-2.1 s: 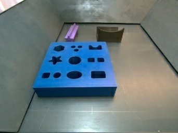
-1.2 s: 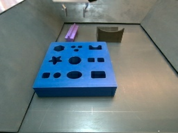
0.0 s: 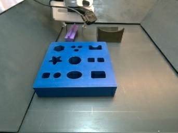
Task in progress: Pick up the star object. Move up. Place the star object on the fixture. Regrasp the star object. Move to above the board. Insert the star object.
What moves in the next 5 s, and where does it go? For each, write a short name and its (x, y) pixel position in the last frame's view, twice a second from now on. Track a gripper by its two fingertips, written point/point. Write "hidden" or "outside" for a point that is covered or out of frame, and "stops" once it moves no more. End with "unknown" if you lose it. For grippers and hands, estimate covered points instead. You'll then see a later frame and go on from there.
purple star peg: (72, 32) (72, 32) (73, 32) (72, 30) (72, 25) (71, 17) (71, 10) (70, 2) (74, 1) (82, 1) (90, 1)
gripper: (82, 33)/(68, 33) (77, 34)/(71, 34) (78, 33)/(72, 33) (77, 33)/(71, 32) (77, 26)/(70, 26) (77, 20)/(70, 20) (77, 11)/(69, 11) (76, 2)/(68, 2) outside outside outside

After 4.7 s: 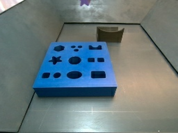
purple star peg: (85, 1) (93, 1) (103, 0) (108, 1) (112, 1) (112, 12) (113, 22) (112, 26) stops
gripper: outside outside/(91, 0) (107, 3)/(98, 4) (113, 3)/(104, 4) (118, 4)/(109, 4) (116, 17)/(108, 17) (115, 31)/(107, 30) (120, 29)/(104, 28) (123, 16)/(105, 15) (128, 5)/(108, 4) outside

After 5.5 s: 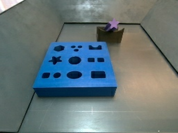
purple star peg: (112, 26) (112, 26) (112, 26) (112, 26) (112, 26) (112, 26) (111, 26) (111, 26) (114, 13) hidden hidden
gripper: outside outside outside outside outside (126, 3)/(106, 2) (123, 18)/(105, 18) (117, 27)/(109, 27) (120, 11)/(112, 12) outside outside

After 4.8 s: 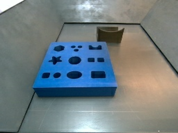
purple star peg: hidden hidden (100, 0) (86, 2) (80, 3) (66, 17) (59, 24) (51, 31) (45, 37) (46, 38) (47, 38)
gripper: outside outside outside outside outside outside (69, 25)/(60, 21) (60, 26)/(52, 23) (47, 29)/(39, 26) (48, 30)/(39, 27) (54, 29)/(45, 26)

